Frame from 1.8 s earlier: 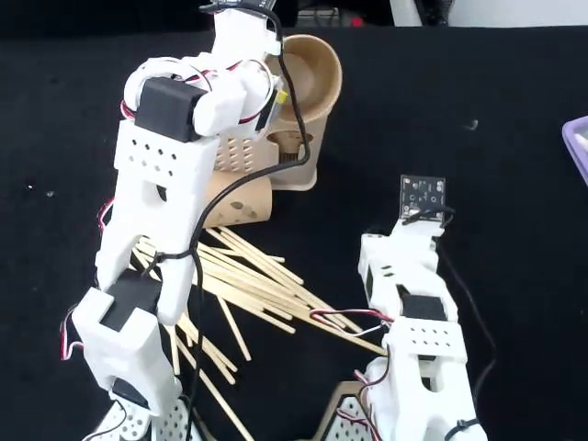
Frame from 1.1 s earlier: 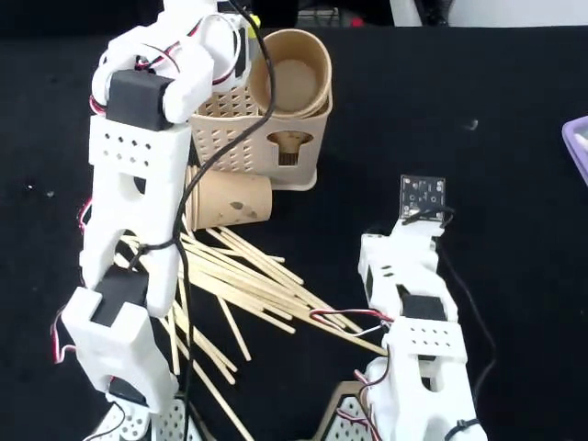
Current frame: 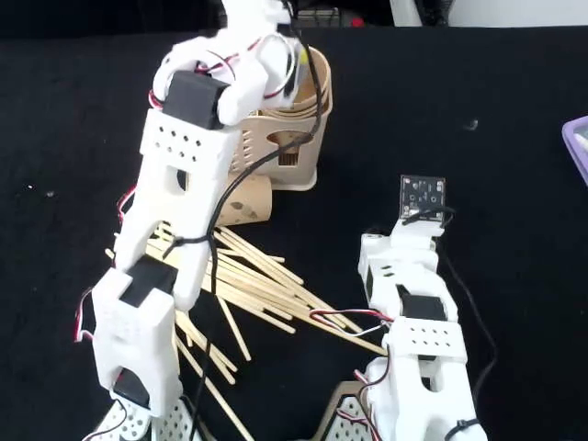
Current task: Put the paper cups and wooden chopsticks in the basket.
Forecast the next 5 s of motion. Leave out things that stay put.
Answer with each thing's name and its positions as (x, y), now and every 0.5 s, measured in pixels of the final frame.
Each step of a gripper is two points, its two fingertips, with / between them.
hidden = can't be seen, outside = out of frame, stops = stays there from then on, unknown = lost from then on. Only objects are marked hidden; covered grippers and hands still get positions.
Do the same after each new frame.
left gripper: (277, 70)/(301, 59) (292, 110)/(317, 105) (288, 59)/(321, 39) (303, 97)/(329, 88) (317, 83)/(349, 64) (311, 70)/(345, 52) (266, 59)/(303, 39) (182, 61)/(223, 41) (181, 114)/(219, 97) (181, 167)/(215, 153) (183, 212)/(214, 201)

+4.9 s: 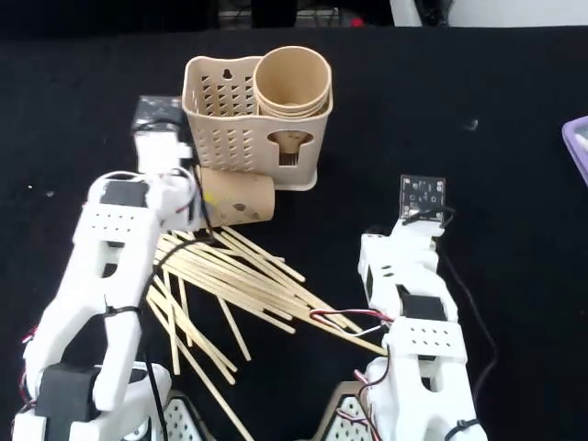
brown paper cup: (291, 94) (291, 94) (288, 89) (285, 83) stops
brown paper cup: (231, 198) (233, 198) (207, 198) (169, 194) (148, 159) (117, 81) (175, 75) (232, 69) (250, 56) (251, 56) (263, 40)
beige plastic basket: (258, 122) (258, 122) (255, 117) (252, 110) stops
left gripper: (180, 209)/(211, 198) (195, 221)/(225, 214) (194, 224)/(218, 222) (182, 216)/(199, 221) (149, 183)/(183, 192) (97, 120)/(154, 130) (157, 102)/(196, 113) (218, 84)/(238, 95) (234, 71)/(252, 82) (235, 72)/(254, 84) (249, 58)/(273, 72)

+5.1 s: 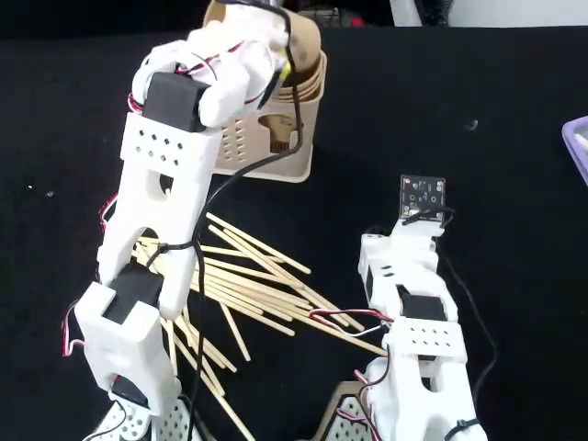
brown paper cup: (263, 35) (263, 25) (265, 49) (263, 50) (276, 63) (282, 70) (284, 73) stops
left gripper: (250, 51)/(278, 62) (257, 42)/(290, 50) (254, 70)/(278, 86) (255, 61)/(292, 68) (263, 49)/(301, 46) (261, 39)/(300, 32) (253, 31)/(294, 25) (154, 45)/(196, 39) (87, 136)/(121, 129) (100, 223)/(127, 217) (113, 241)/(140, 234)
right gripper: (373, 230)/(382, 229) (373, 230)/(382, 229) (373, 230)/(382, 229) (373, 230)/(382, 229) (373, 230)/(382, 229) (373, 230)/(382, 229) (373, 230)/(382, 229) (373, 230)/(382, 229) (374, 227)/(383, 226) (378, 188)/(387, 187) (337, 112)/(345, 110)

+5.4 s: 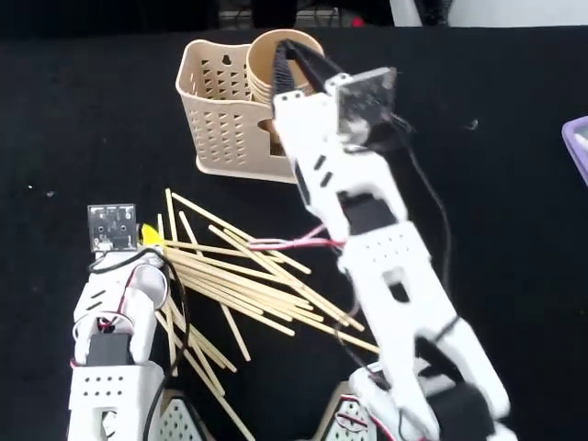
wooden chopstick: (278, 276) (278, 276) (278, 276) (278, 276) (278, 276) (278, 276) (278, 276) (277, 275) (276, 259) (239, 164) (191, 55)
wooden chopstick: (294, 279) (294, 279) (294, 279) (294, 279) (294, 279) (294, 279) (294, 279) (292, 279) (291, 262) (250, 165) (197, 55)
right gripper: (280, 44)/(288, 41) (267, 60)/(274, 58) (269, 65)/(275, 64) (268, 50)/(275, 48) (280, 70)/(290, 67) (281, 189)/(295, 180) (249, 261)/(266, 245) (249, 265)/(263, 251) (253, 248)/(261, 241) (211, 138)/(225, 130) (156, 11)/(178, 2)

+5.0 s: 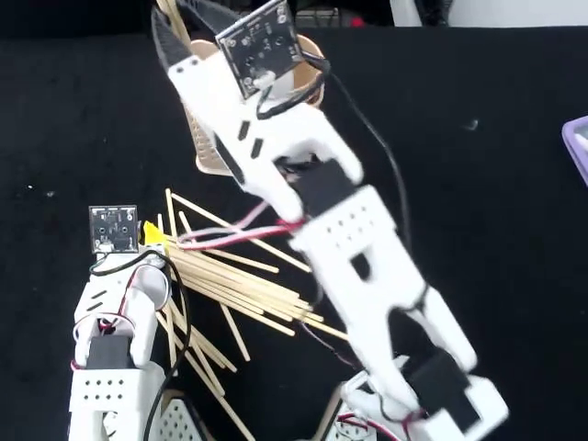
wooden chopstick: (191, 55) (197, 37) (199, 61) (203, 81) stops
wooden chopstick: (197, 55) (201, 37) (205, 62) (214, 82) stops
wooden chopstick: (201, 249) (201, 249) (201, 249) (201, 249) (201, 249) (201, 249) (203, 246) (216, 233) (219, 229) stops
right gripper: (156, 11)/(178, 2) (165, 0)/(182, 0) (176, 26)/(204, 13) (188, 56)/(216, 42) (242, 226)/(261, 208) (245, 262)/(264, 241) (238, 254)/(252, 238) (247, 252)/(256, 241) (245, 247)/(254, 237) (239, 241)/(250, 230) (235, 240)/(248, 226)

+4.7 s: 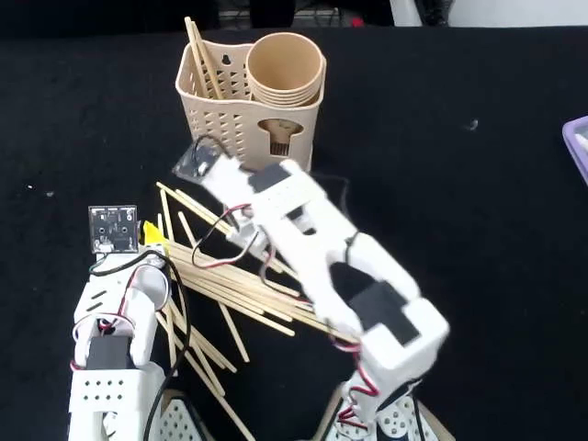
wooden chopstick: (239, 236) (239, 236) (243, 231) (239, 215) (238, 220) (237, 232) (236, 234) stops
left gripper: (118, 235)/(147, 222) (107, 236)/(136, 222) (96, 239)/(124, 224) (96, 239)/(124, 224) (76, 248)/(101, 231) (49, 260)/(72, 239) (40, 264)/(61, 241) (35, 265)/(56, 241) stops
right gripper: (237, 239)/(249, 227) (233, 241)/(247, 226) (228, 230)/(234, 222) (229, 214)/(236, 207) (226, 223)/(235, 213) (221, 238)/(233, 225) (219, 244)/(232, 229) (218, 247)/(231, 231) (221, 240)/(230, 231) (223, 233)/(231, 224) (220, 241)/(233, 227)

